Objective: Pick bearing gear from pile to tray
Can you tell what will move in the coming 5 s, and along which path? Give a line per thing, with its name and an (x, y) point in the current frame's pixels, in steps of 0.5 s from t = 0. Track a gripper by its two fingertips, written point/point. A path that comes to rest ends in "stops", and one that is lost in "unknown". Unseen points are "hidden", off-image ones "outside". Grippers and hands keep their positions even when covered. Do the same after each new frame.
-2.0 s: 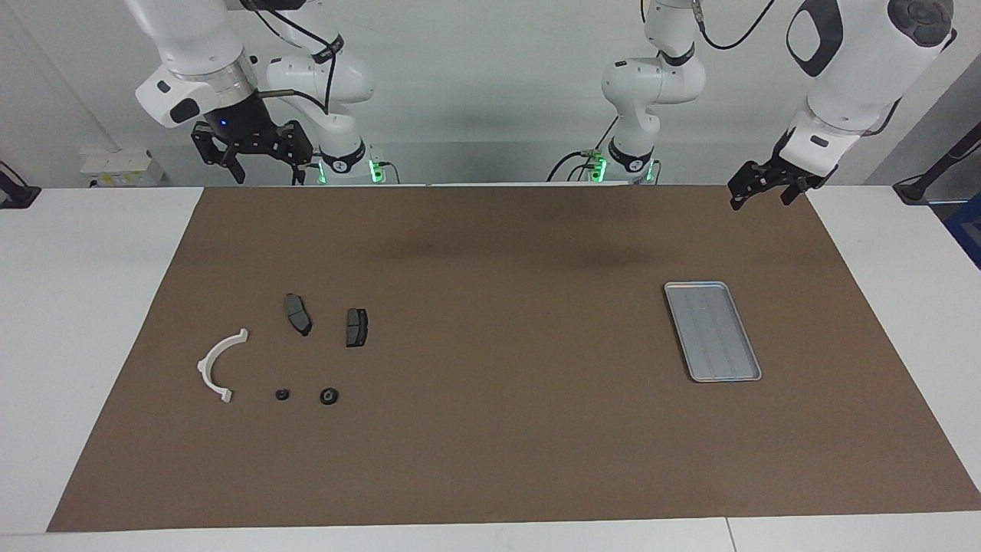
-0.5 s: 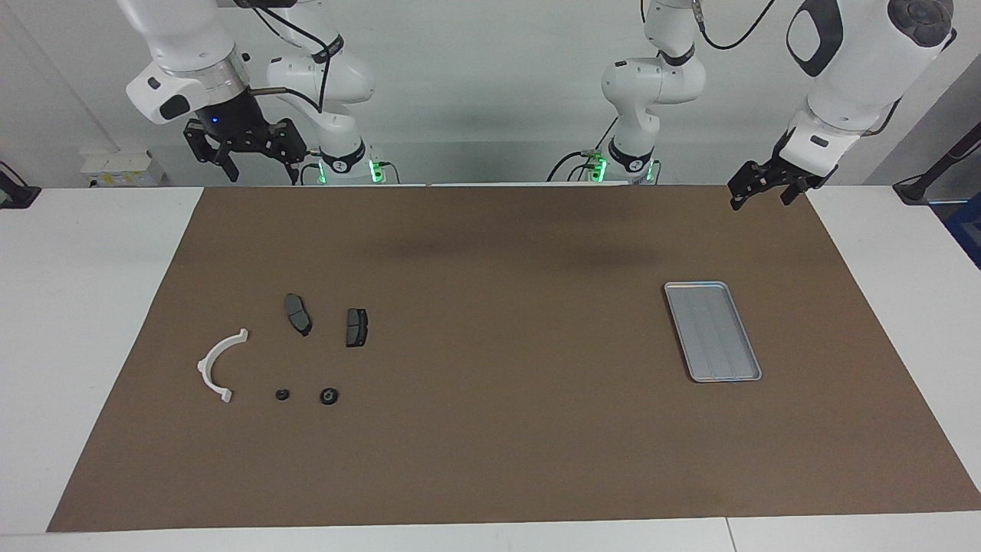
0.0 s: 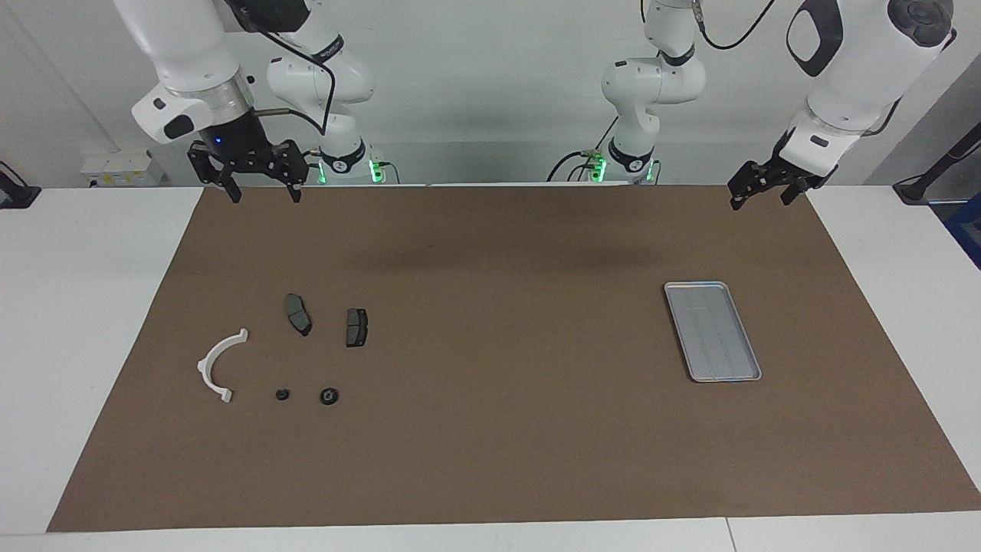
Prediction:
larger black bearing gear: (328, 396) (328, 396) (328, 396) (328, 396) (328, 396) (328, 395) (325, 387) (318, 355) (364, 292) (508, 272) (545, 303)
robot's right gripper: (239, 198)/(295, 198) (271, 299)/(320, 298) (295, 354)/(340, 357) (304, 378)/(345, 387) (307, 388)/(344, 399) (317, 395)/(334, 400) (316, 388)/(331, 393) (307, 347)/(324, 351) (398, 270)/(415, 277) (508, 261)/(521, 270) (535, 299)/(547, 309)

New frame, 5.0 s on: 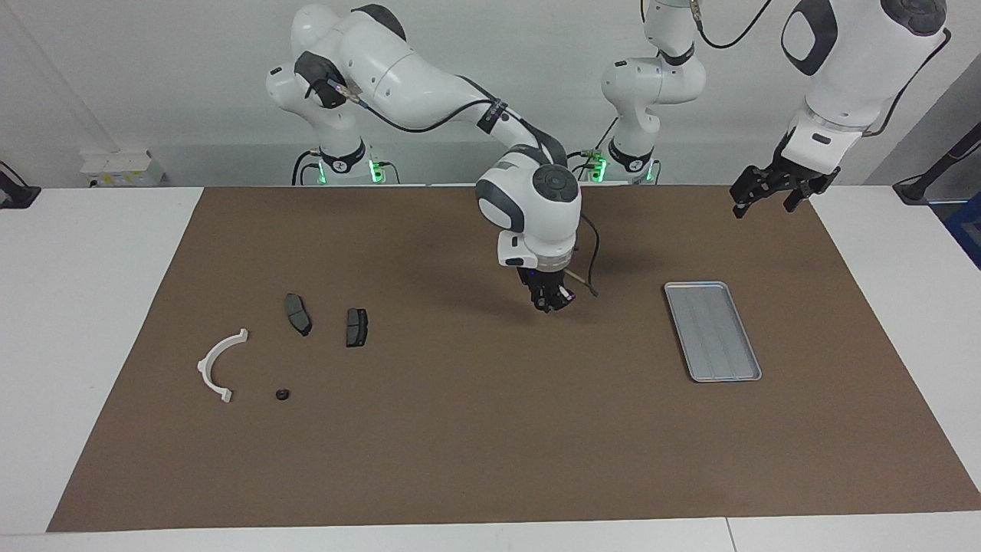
larger black bearing gear: (546, 305) (537, 320) (535, 319) (535, 319) (535, 319) (535, 319) (535, 319) (536, 319) (588, 313) (690, 301) (755, 293)
robot's left gripper: (741, 214)/(788, 208) (740, 214)/(786, 207) (740, 217)/(785, 208) (626, 270)/(667, 259) (523, 324)/(562, 312) (522, 326)/(559, 315) (515, 322)/(552, 313) (527, 320)/(542, 316) (548, 319)/(562, 316) (743, 279)/(760, 279) (742, 291)/(758, 292)
robot's right gripper: (536, 301)/(547, 310) (531, 317)/(542, 326) (514, 310)/(538, 331) (382, 306)/(422, 330) (264, 348)/(305, 367) (267, 370)/(305, 388) (262, 384)/(299, 402) (268, 391)/(292, 402) (274, 396)/(284, 400) (272, 385)/(282, 389) (294, 319)/(307, 322)

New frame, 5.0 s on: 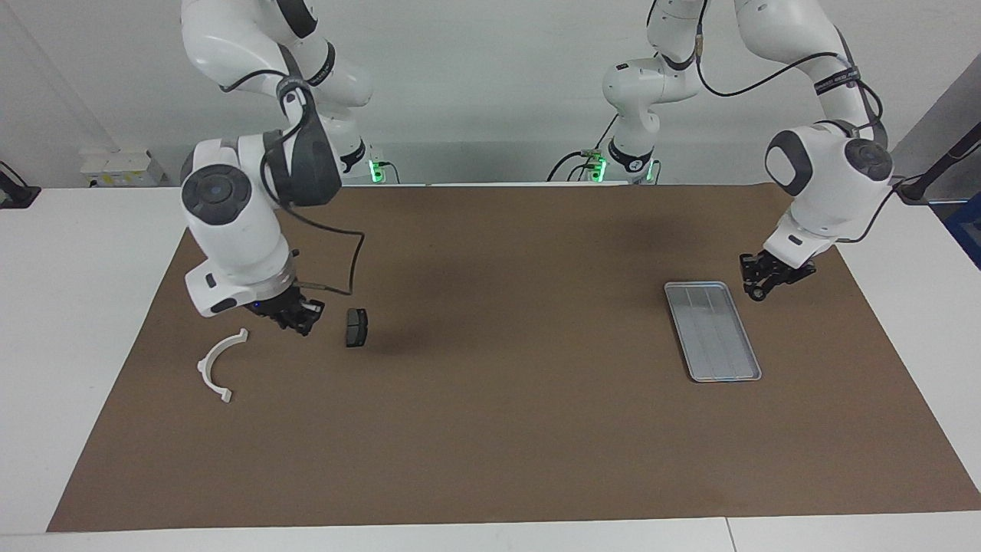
larger black bearing gear: (757, 293) (726, 300) (710, 303) (700, 304) stops
robot's left gripper: (749, 290)/(764, 291) (714, 299)/(729, 299) (702, 301)/(717, 301) (691, 303)/(705, 303) (688, 304)/(702, 304) (686, 297)/(723, 297) (650, 300)/(686, 292) (545, 287)/(580, 279) (525, 307)/(559, 299) (515, 316)/(549, 309) (519, 319)/(540, 315)
robot's right gripper: (287, 326)/(299, 329) (409, 280)/(420, 285) (502, 280)/(510, 287) (525, 306)/(533, 313) (526, 322)/(533, 328) (513, 315)/(536, 337) (465, 326)/(495, 353) (376, 336)/(419, 352) (317, 347)/(366, 353) (314, 345)/(363, 351) (286, 328)/(338, 327)

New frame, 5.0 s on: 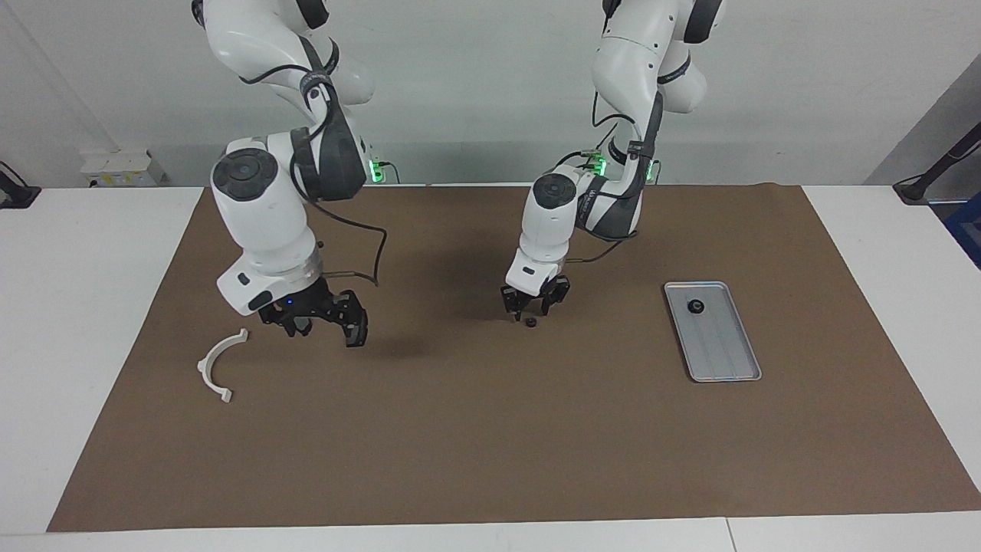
smaller black bearing gear: (530, 322) (534, 326) (623, 330) (668, 333) (700, 334) (721, 337) (711, 340) stops
robot's left gripper: (518, 319)/(542, 314) (525, 321)/(532, 320) (609, 329)/(617, 327) (733, 316)/(740, 316) (729, 324)/(736, 324) (712, 332)/(719, 332) (706, 336)/(713, 336) (701, 333)/(718, 332) (724, 308)/(766, 304) (745, 280)/(790, 274) (744, 239)/(791, 235)
robot's right gripper: (291, 331)/(343, 331) (243, 257)/(299, 257) (249, 220)/(305, 219) (258, 214)/(313, 212) stops

